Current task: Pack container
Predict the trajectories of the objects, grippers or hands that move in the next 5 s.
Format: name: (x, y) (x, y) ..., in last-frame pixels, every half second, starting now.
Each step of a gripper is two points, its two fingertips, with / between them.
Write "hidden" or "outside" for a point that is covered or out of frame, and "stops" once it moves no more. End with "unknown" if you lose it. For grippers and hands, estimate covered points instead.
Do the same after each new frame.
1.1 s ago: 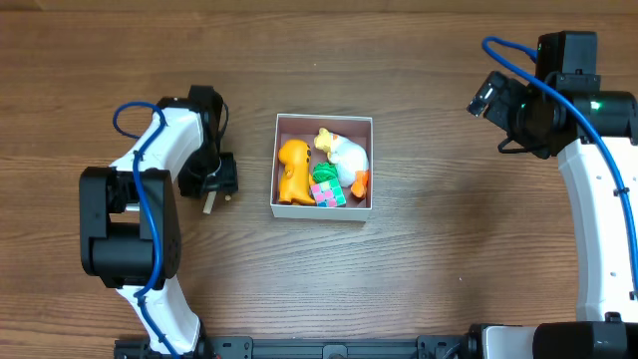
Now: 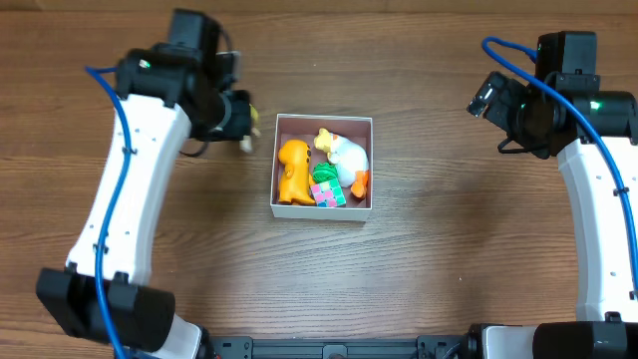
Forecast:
yellow rattle drum with wooden handle: (247, 122) hidden (248, 157) (248, 157) (249, 160) (252, 155) (277, 101) (322, 141) stops
left gripper: (242, 108)/(242, 128) (298, 143)/(306, 150) (226, 157)/(255, 137) (236, 171)/(261, 147) (237, 171)/(260, 150) (241, 162)/(260, 150) (266, 102)/(278, 115) (300, 140)/(316, 148) (206, 153)/(208, 169) (192, 161)/(196, 177) (192, 160)/(196, 177)

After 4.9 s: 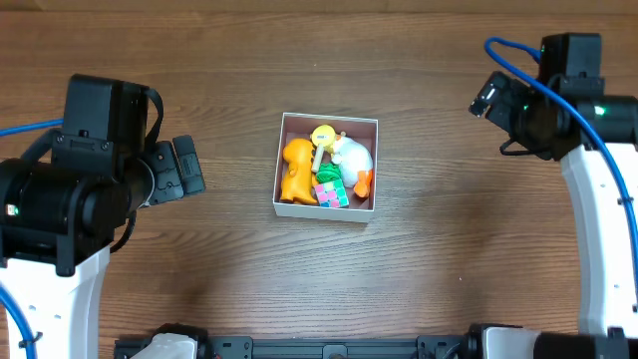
left gripper: (192, 160)/(196, 177) (192, 160)/(196, 177) (192, 160)/(196, 177) (192, 160)/(196, 177) (189, 155)/(194, 169) (170, 130)/(179, 132) (169, 152)/(174, 150) (186, 203)/(189, 203) stops
right gripper: (474, 108)/(480, 114) (546, 137)/(552, 135) (476, 197)/(480, 196) (459, 213)/(462, 213) stops

